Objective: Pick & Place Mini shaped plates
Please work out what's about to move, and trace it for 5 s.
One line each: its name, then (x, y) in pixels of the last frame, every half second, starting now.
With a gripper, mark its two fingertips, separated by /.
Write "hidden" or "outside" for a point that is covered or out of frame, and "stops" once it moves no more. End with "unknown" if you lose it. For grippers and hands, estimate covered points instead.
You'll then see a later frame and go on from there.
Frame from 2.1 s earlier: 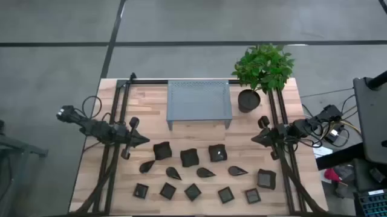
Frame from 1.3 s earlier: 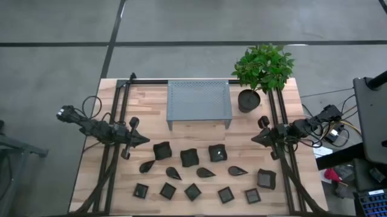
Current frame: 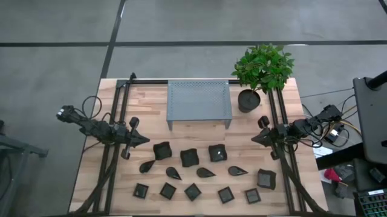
black wavy square plate: (218, 153) (218, 153) (218, 153) (218, 153) (218, 153) (218, 153) (218, 153) (217, 153) (216, 154) (213, 152) (209, 142)
robot's right gripper: (250, 140)/(250, 140) (251, 135)/(251, 135) (255, 129)/(255, 129) (240, 137)/(239, 134) (222, 157)/(222, 151) (217, 164)/(217, 159) (218, 162)/(218, 159) (218, 161)/(218, 161) (216, 161)/(216, 161) (214, 159)/(214, 159) (211, 148)/(211, 148)

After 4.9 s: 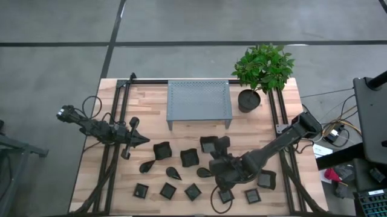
black wavy square plate: (209, 145) (207, 130) (218, 109) (219, 107) (223, 103) stops
robot's right gripper: (211, 152)/(211, 152) (209, 136)/(209, 136) (218, 117)/(218, 117) (221, 111)/(221, 111) (223, 110)/(223, 110) (221, 122)/(221, 122) (232, 164)/(231, 159) (252, 183)/(252, 178) (265, 192)/(265, 187) stops

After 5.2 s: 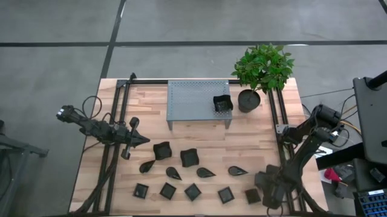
black wavy square plate: (264, 181) (264, 183) (263, 181) (260, 176) (255, 171) (252, 169) (248, 168) (242, 166) (234, 158) (228, 137) (223, 114)
robot's right gripper: (265, 193)/(266, 189) (266, 194)/(267, 192) (266, 188)/(266, 188) (259, 183)/(259, 183) (253, 179)/(253, 179) (251, 178)/(251, 178) (249, 177)/(249, 177) (242, 175)/(242, 175) (236, 169)/(236, 169) (225, 143)/(225, 143) (223, 120)/(223, 120)

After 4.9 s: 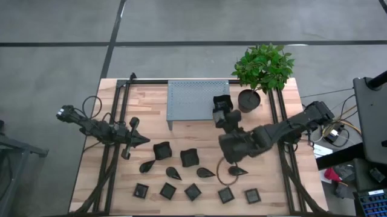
black wavy square plate: (223, 118) (224, 106) (223, 101) stops
robot's right gripper: (223, 124)/(223, 124) (225, 112)/(225, 112) (224, 109)/(224, 109) (225, 107)/(225, 106) (225, 108)/(224, 104) (222, 113)/(222, 110) (215, 129)/(214, 126) (209, 144)/(208, 141) (199, 149)/(198, 146) (196, 153)/(195, 151) (193, 154)/(193, 152)

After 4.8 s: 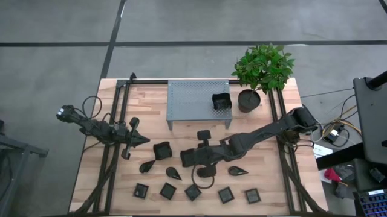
black wavy square plate: (189, 158) (189, 158) (189, 158) (189, 158) (189, 158) (189, 158) (189, 158) (189, 158) (189, 157) (190, 150) (201, 132)
robot's right gripper: (193, 154)/(193, 151) (193, 156)/(193, 154) (194, 165)/(193, 163) (194, 169)/(192, 164) (193, 169)/(192, 164) (195, 168)/(194, 164) (195, 166)/(194, 163) (195, 165)/(195, 163) (195, 163)/(195, 163) (192, 160)/(192, 160) (203, 144)/(203, 144)

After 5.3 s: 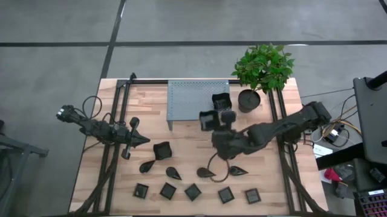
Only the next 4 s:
black wavy square plate: (210, 121) (215, 110) (220, 100) stops
robot's right gripper: (214, 127)/(214, 127) (223, 110)/(223, 110) (226, 106)/(226, 106) (226, 106)/(227, 102) (225, 113)/(225, 109) (228, 145)/(228, 142) (236, 169)/(236, 165) (247, 184)/(247, 181) (256, 202)/(255, 199)

